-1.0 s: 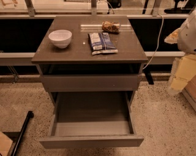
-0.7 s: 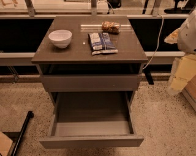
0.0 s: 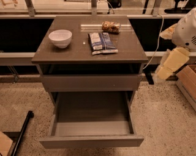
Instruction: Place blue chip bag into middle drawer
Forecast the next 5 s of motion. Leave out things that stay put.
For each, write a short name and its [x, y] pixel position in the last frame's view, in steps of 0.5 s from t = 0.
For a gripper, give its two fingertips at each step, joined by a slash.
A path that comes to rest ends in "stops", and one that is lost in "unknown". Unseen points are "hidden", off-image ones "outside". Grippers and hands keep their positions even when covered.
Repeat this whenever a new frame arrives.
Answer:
blue chip bag: [102, 44] [102, 44] [102, 44] [102, 44] [102, 44] [102, 44] [102, 44] [102, 43] [101, 42] [102, 39] [101, 34]
robot gripper: [157, 80]/[160, 35] [144, 70]/[151, 31] [134, 61]/[142, 28] [130, 61]/[139, 29] [118, 61]/[131, 34] [107, 59]/[123, 36] [100, 55]/[116, 36] [98, 53]/[112, 37] [96, 51]/[107, 39] [100, 47]/[103, 43] [100, 43]/[102, 40]

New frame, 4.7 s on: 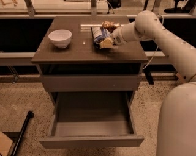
blue chip bag: [103, 38] [101, 32] [100, 36] [101, 44] [104, 59] [106, 76] [105, 88] [104, 94] [104, 102] [105, 110] [105, 114]
robot gripper: [100, 46]/[103, 43] [100, 41]/[102, 38] [101, 46]/[104, 42] [104, 54]/[106, 50] [109, 71]/[110, 65] [111, 88]/[112, 82] [107, 99]/[109, 94] [107, 105]/[108, 100] [106, 112]/[108, 108] [106, 119]/[108, 115] [106, 123]/[107, 119]

